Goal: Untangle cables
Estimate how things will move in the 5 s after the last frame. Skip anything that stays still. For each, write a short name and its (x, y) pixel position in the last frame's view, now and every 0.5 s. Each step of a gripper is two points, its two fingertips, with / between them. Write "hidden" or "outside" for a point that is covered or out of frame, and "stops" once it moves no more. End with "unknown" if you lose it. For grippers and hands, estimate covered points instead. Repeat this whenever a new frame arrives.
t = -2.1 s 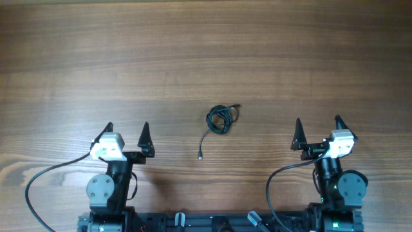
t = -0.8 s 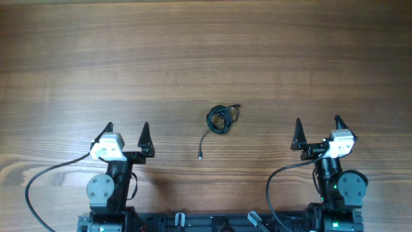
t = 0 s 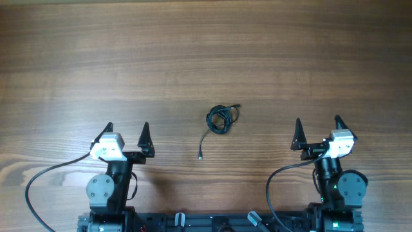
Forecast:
tangled black cable: (220, 121) (220, 121) (220, 121) (220, 121) (221, 115) (223, 109) (227, 111) (231, 113) (236, 116) (240, 109) (243, 107)
robot's left gripper: (112, 123)/(146, 124) (119, 120)/(151, 125) (145, 112)/(167, 106) (202, 117)/(218, 113) (211, 110)/(212, 110) (212, 107)/(212, 107) (220, 114)/(221, 114) (223, 115)/(223, 115) (229, 109)/(230, 109) (227, 100)/(227, 101) (235, 107)/(236, 107)
robot's right gripper: (299, 119)/(335, 116) (299, 119)/(335, 116) (299, 119)/(335, 116) (299, 119)/(335, 116) (299, 119)/(335, 116) (304, 115)/(309, 120) (299, 105)/(298, 114) (265, 105)/(268, 104) (247, 114)/(248, 113) (248, 109)/(250, 113) (249, 110)/(249, 112)

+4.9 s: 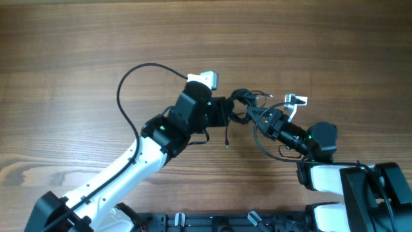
tangled black cable: (242, 107) (247, 108) (250, 111) (251, 113) (249, 113) (247, 114) stops
robot's left gripper: (231, 104)/(232, 104) (219, 100)/(230, 99) (230, 110)/(237, 112) (225, 101)/(232, 103) (237, 117)/(243, 119) (225, 105)/(232, 108) (231, 112)/(238, 115) (226, 104)/(234, 106) (231, 109)/(238, 111) (232, 109)/(238, 111) (234, 115)/(238, 116)

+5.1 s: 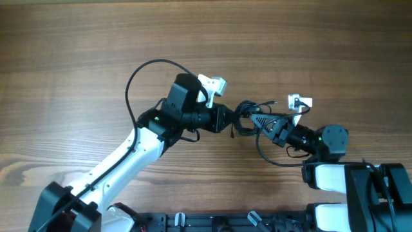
tangled black cable: (248, 117) (245, 119) (225, 124) (214, 125) (207, 125) (208, 124) (207, 125) (215, 120) (228, 112) (233, 115) (230, 110)
robot's left gripper: (237, 117)/(237, 117) (232, 119)/(232, 119) (211, 119)/(211, 119) (194, 118)/(211, 114) (190, 119)/(218, 112) (196, 118)/(223, 110) (195, 127)/(204, 118) (207, 128)/(207, 128) (217, 109)/(218, 109) (222, 115)/(222, 115) (211, 106)/(212, 106)
robot's right gripper: (252, 116)/(252, 115) (252, 115)/(252, 115) (255, 117)/(256, 123) (259, 101)/(259, 115) (275, 100)/(275, 108) (289, 93)/(290, 98) (289, 89)/(289, 92) (285, 93)/(283, 100) (248, 115)/(249, 115) (244, 117)/(244, 117) (243, 117)/(244, 117)

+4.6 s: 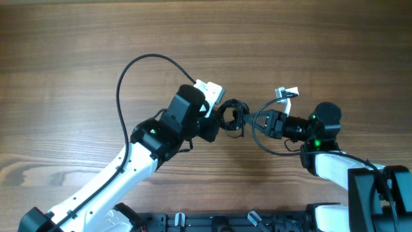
tangled black cable: (233, 116) (229, 109) (231, 110) (237, 113) (238, 107) (237, 96) (236, 86) (218, 76) (229, 90) (241, 99) (239, 100)
robot's left gripper: (222, 115)/(222, 115) (213, 107)/(213, 107) (220, 112)/(220, 112) (237, 119)/(238, 120) (213, 94)/(213, 94) (215, 82)/(215, 82) (225, 89)/(225, 89) (205, 77)/(205, 77) (213, 89)/(213, 89) (231, 103)/(232, 103) (227, 104)/(227, 104)
robot's right gripper: (244, 117)/(244, 117) (240, 118)/(241, 117) (235, 111)/(235, 111) (237, 110)/(237, 110) (251, 97)/(252, 105) (217, 110)/(229, 106) (228, 100)/(228, 100) (233, 107)/(234, 107) (245, 105)/(247, 104) (246, 107)/(246, 107) (245, 109)/(245, 109)

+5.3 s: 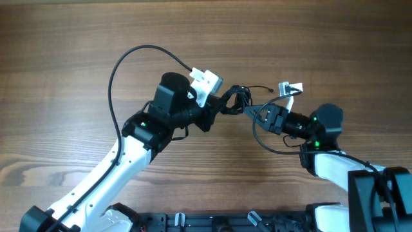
tangled black cable: (238, 100) (231, 101) (229, 101) (229, 101) (233, 103) (227, 100) (234, 105) (235, 109) (231, 112) (225, 113) (221, 106)
robot's left gripper: (225, 102)/(225, 102) (217, 104)/(217, 104) (217, 104)/(217, 104) (217, 105)/(217, 105) (220, 108)/(220, 108) (215, 104)/(215, 104) (224, 110)/(224, 111) (231, 117)/(231, 117) (240, 130)/(240, 130) (222, 119)/(222, 119) (222, 118)/(222, 118)
robot's right gripper: (245, 109)/(246, 108) (245, 108)/(247, 107) (244, 111)/(247, 110) (236, 115)/(239, 114) (236, 113)/(239, 113) (236, 114)/(239, 113) (237, 113)/(238, 113) (234, 109)/(234, 109) (232, 113)/(233, 113) (233, 107)/(238, 114) (233, 114)/(239, 113)

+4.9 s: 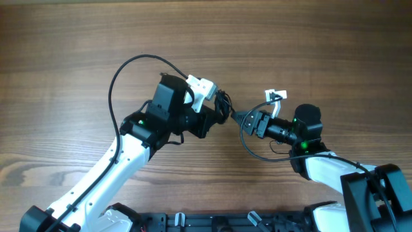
tangled black cable: (221, 106) (222, 109) (224, 110) (233, 115) (232, 112) (238, 118) (241, 120) (241, 103) (241, 100) (238, 110) (234, 124)
robot's left gripper: (220, 116)/(220, 116) (223, 119)/(224, 120) (219, 118)/(219, 118) (243, 132)/(243, 132) (244, 129)/(244, 129) (238, 135)/(238, 135) (239, 135)/(240, 137) (217, 109)/(239, 112) (232, 106)/(237, 104) (227, 116)/(227, 116) (224, 126)/(224, 127)
robot's right gripper: (232, 114)/(239, 114) (236, 113)/(236, 113) (232, 116)/(232, 116) (232, 115)/(232, 115) (234, 110)/(237, 113) (244, 122)/(244, 113) (243, 123)/(243, 122) (249, 109)/(249, 110) (248, 109)/(248, 109) (246, 108)/(248, 113) (251, 113)/(254, 111)

